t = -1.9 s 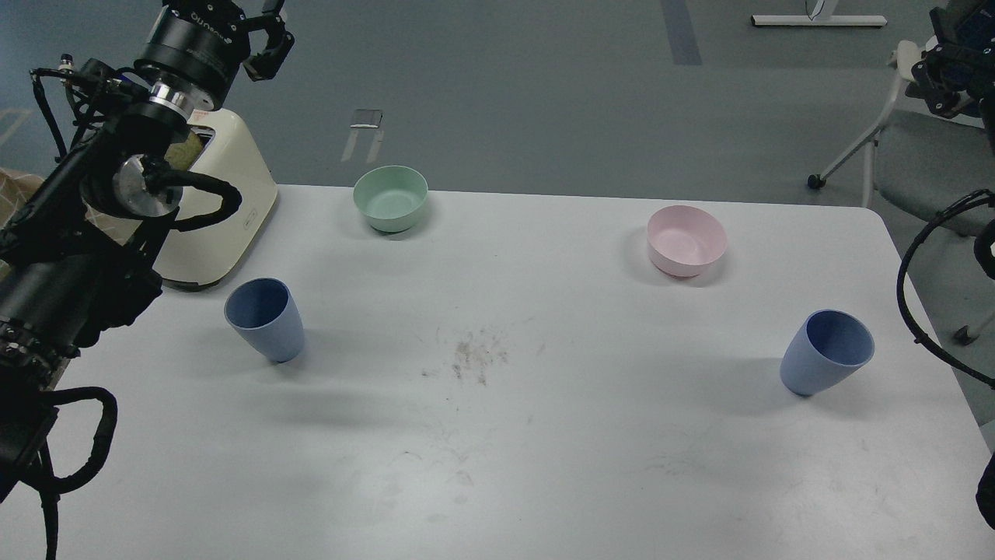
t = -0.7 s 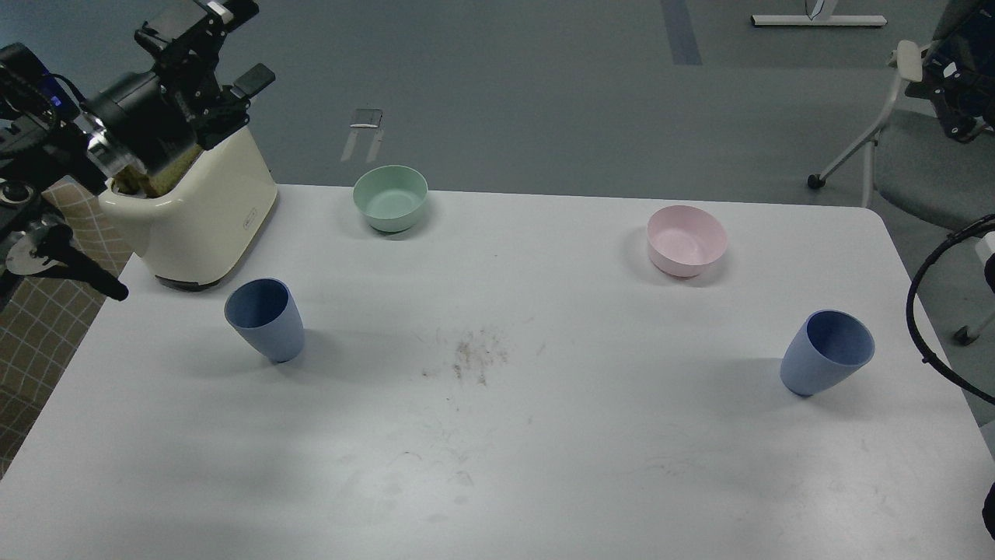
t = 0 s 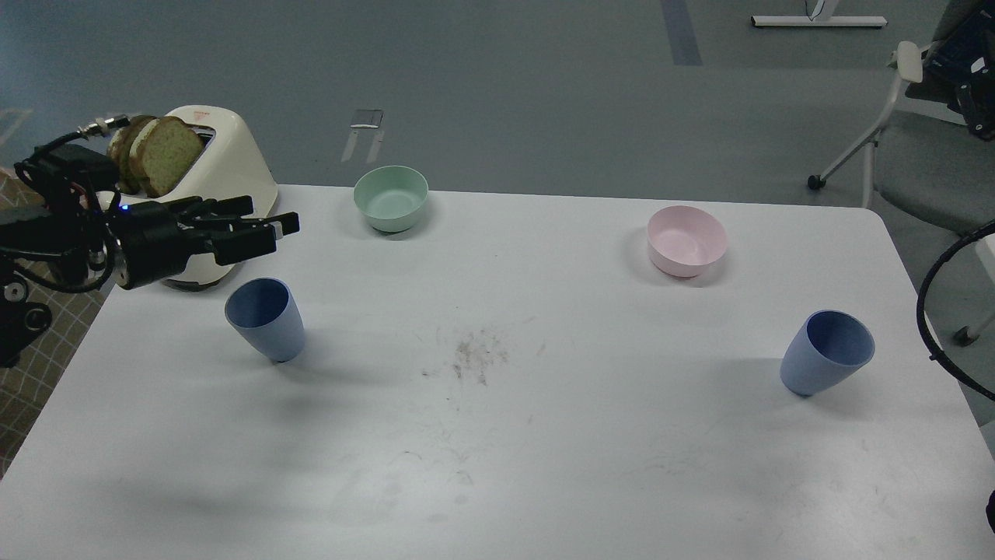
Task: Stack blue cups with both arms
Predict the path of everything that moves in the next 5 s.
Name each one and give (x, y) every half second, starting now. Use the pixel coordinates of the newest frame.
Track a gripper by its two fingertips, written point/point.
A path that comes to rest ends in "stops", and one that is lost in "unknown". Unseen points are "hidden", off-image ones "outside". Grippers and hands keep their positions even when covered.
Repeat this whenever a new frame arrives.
blue cup: (266, 320) (266, 320) (268, 320) (276, 316) (299, 250) (446, 237) (520, 294) (520, 318) (517, 319) (511, 312) (510, 311)
robot's left gripper: (299, 218)/(259, 203) (283, 275)/(250, 250) (262, 287)/(245, 276) (261, 283)/(261, 283) (274, 232)/(274, 232) (446, 191)/(446, 191) (529, 263)/(529, 263) (514, 288)/(514, 288) (518, 291)/(508, 274) (521, 241)/(488, 207) outside/(362, 41)

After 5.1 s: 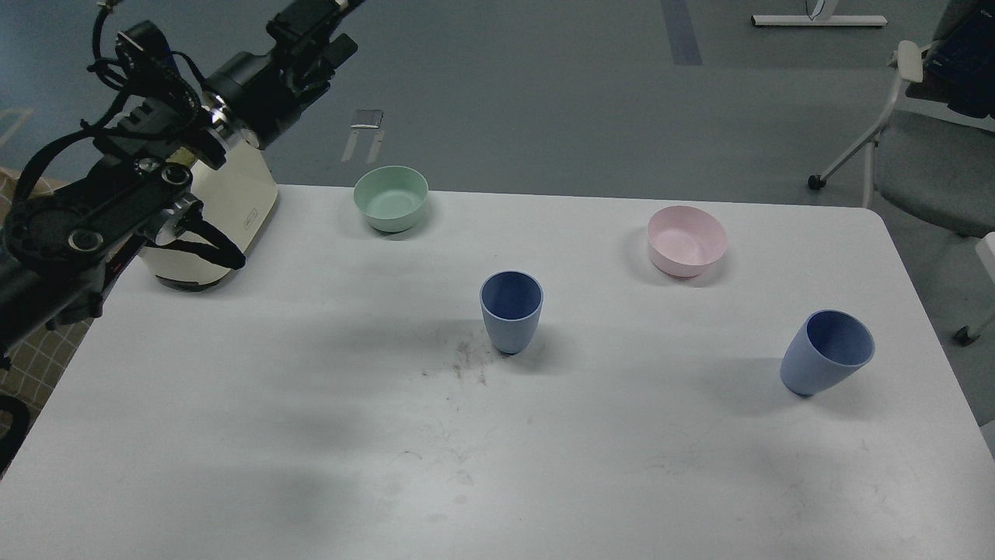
blue cup: (826, 352) (826, 352) (826, 352) (826, 352) (828, 341) (828, 256) (681, 251) (534, 245) (509, 259) (511, 277) (507, 279)
robot's left gripper: outside/(336, 22) outside outside outside outside outside outside stops
robot's right gripper: outside (928, 179)/(984, 200) (889, 283)/(952, 294) (837, 333)/(876, 336) (856, 334)/(856, 334) (887, 205)/(887, 205) (600, 134)/(600, 134) (527, 217)/(527, 217) (526, 233)/(526, 233) (527, 255)/(534, 251) (525, 258)/(538, 250)

